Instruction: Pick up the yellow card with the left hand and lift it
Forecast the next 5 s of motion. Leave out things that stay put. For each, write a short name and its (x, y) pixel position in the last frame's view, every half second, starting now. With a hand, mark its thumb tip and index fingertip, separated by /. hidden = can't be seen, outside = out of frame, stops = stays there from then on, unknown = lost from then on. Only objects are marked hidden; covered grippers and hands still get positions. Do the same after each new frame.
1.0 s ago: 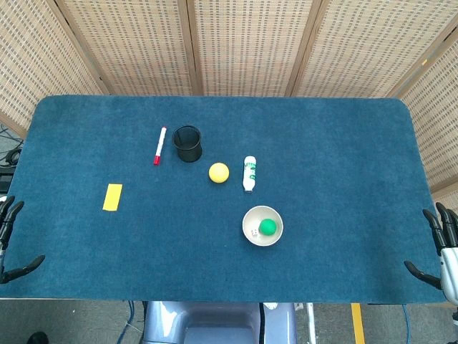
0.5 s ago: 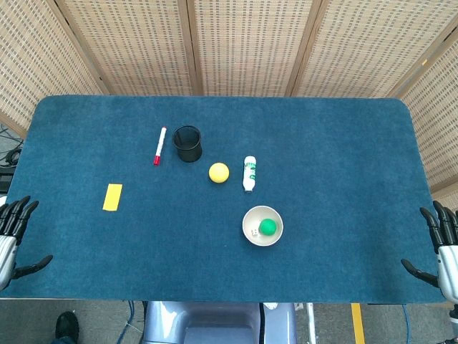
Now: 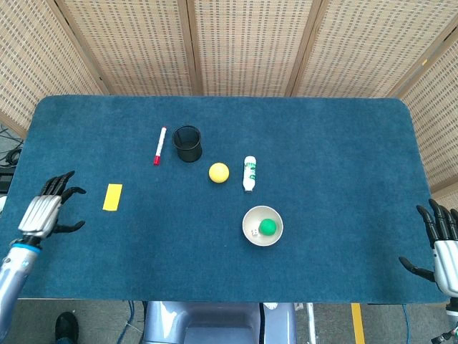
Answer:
yellow card: (112, 197) (112, 197) (112, 197) (112, 197) (112, 197) (113, 196) (113, 197) (113, 195) (114, 190) (112, 171) (90, 185)
left robot hand: (84, 222)/(86, 192) (99, 208)/(102, 192) (104, 211)/(106, 198) (104, 210)/(106, 198) (107, 208)/(108, 195) (109, 201)/(110, 187) (106, 205)/(108, 197) (104, 203)/(106, 202) (105, 195)/(106, 194) (102, 169)/(100, 160) (77, 184)/(59, 144)

